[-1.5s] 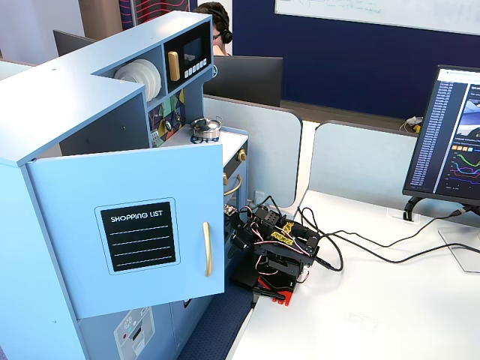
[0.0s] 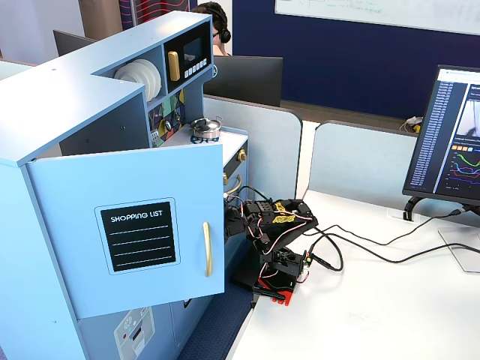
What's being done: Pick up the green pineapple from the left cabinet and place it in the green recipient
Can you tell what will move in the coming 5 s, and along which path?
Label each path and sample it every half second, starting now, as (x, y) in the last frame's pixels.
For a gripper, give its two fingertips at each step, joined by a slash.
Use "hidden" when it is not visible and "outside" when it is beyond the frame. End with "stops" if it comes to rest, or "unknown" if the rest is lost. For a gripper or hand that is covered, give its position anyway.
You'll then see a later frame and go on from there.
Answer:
black robot gripper: (180, 240)/(184, 232) (154, 233)/(161, 217) (133, 230)/(140, 214) (125, 227)/(132, 213) (129, 217)/(135, 205) (132, 207)/(138, 196) (143, 188)/(149, 178) (156, 167)/(164, 157) (164, 159)/(174, 150) (169, 161)/(181, 150) (188, 191)/(195, 184)

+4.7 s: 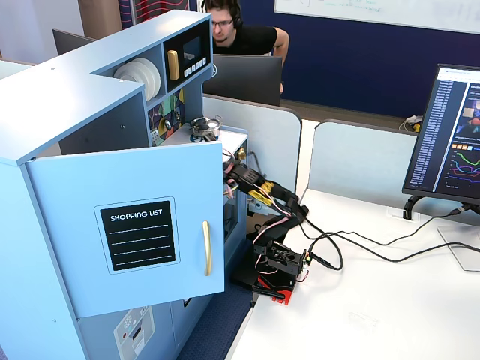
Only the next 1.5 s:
black robot gripper: (172, 161)/(184, 151) (194, 214)/(198, 209) (203, 251)/(204, 248) (204, 253)/(205, 250)

